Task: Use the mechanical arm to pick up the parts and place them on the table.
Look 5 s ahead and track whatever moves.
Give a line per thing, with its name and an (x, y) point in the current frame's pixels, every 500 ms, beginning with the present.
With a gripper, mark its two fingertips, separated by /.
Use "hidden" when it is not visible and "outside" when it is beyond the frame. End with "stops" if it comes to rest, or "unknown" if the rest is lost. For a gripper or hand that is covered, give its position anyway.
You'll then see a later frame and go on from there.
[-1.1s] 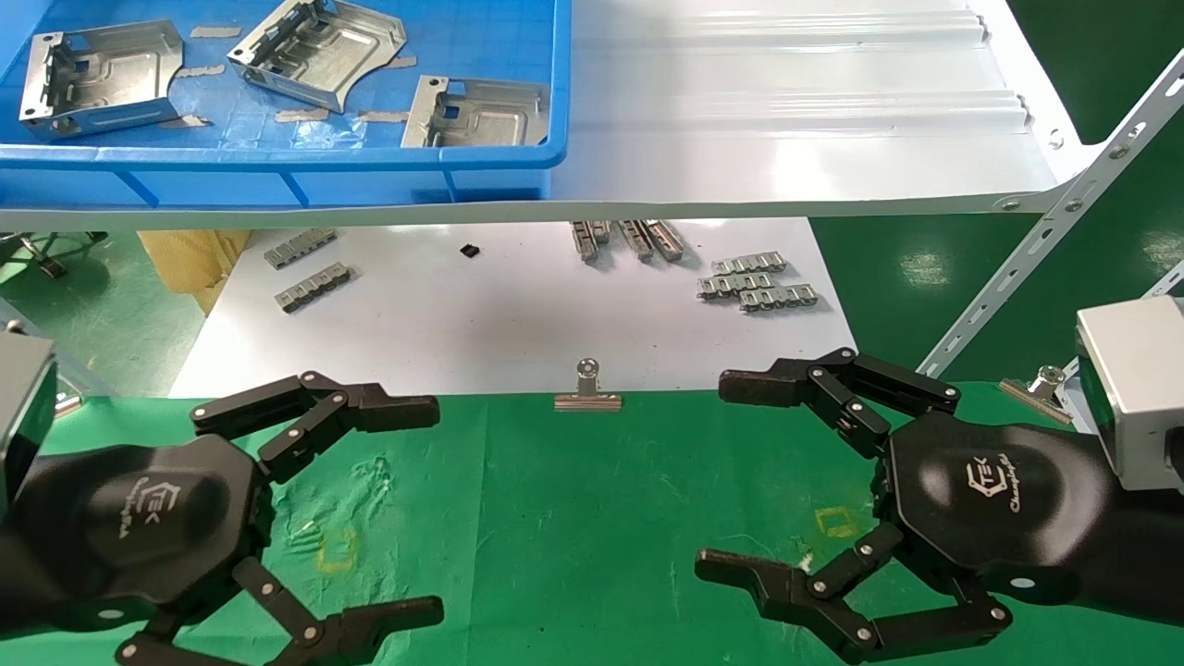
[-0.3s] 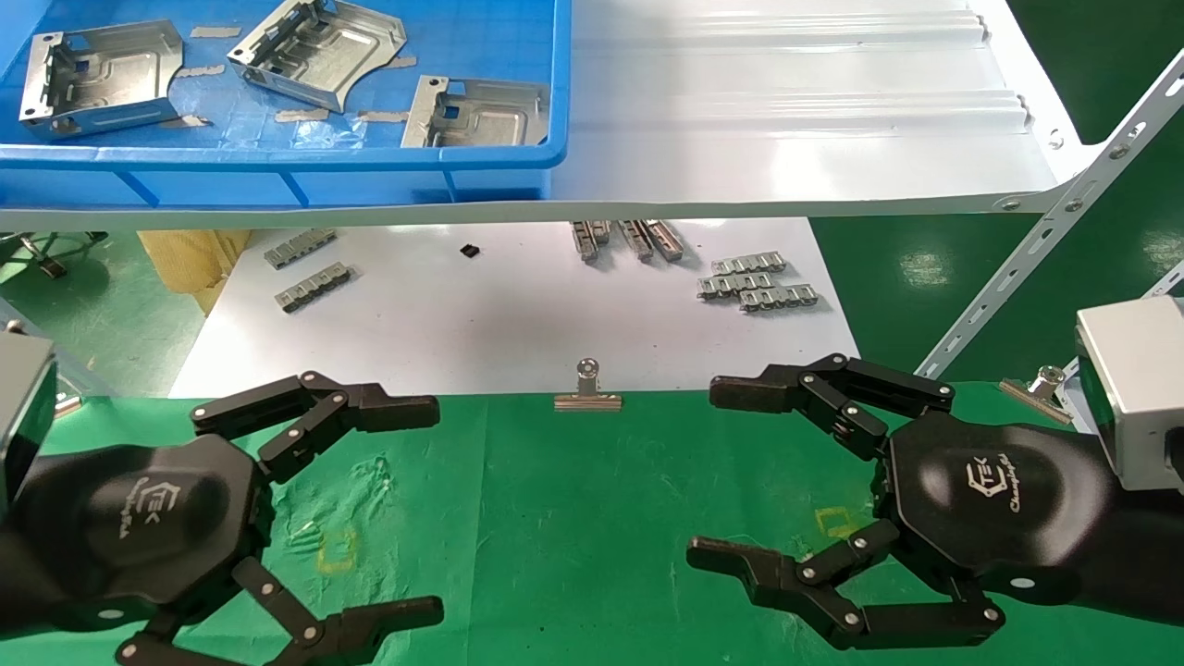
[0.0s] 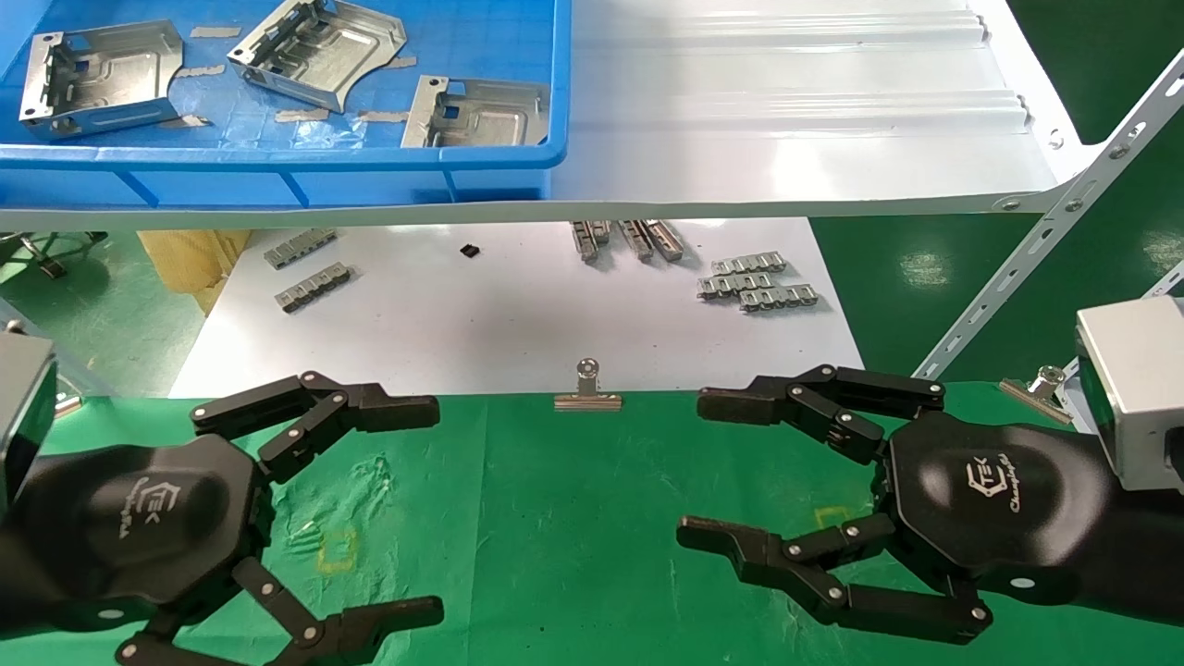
stamped metal bracket: (318, 52) (318, 52) (318, 52) (318, 52) (319, 52) (321, 52) (321, 48) (365, 71) (414, 168) (363, 448) (333, 546)
robot's left gripper: (437, 585)/(432, 420) (439, 515)/(427, 361) (420, 111)/(368, 29) (350, 9)/outside (323, 18)/outside (317, 20)/outside (303, 3)/outside outside (408, 26)/(402, 7) (389, 383)/(389, 367) (361, 483)/(362, 470)
robot's right gripper: (695, 538)/(704, 399) (680, 496)/(686, 429) (678, 469)/(679, 453) (678, 465)/(679, 456) (678, 467)/(679, 454) (679, 487)/(683, 437) (691, 530)/(700, 404) (706, 558)/(715, 387) stops

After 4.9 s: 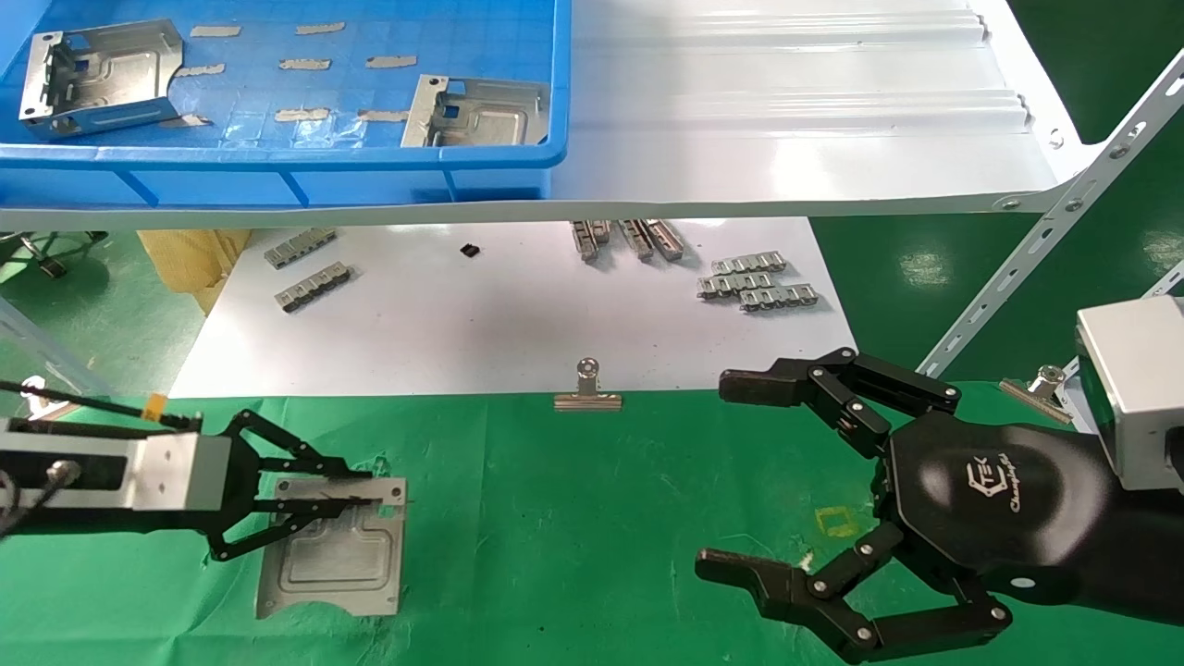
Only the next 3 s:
robot's left gripper: (364, 479)/(365, 465) (361, 490)/(363, 475) (364, 462)/(363, 427) (375, 472)/(368, 401) (404, 474)/(390, 379) (424, 481)/(409, 372) (435, 523)/(423, 389)

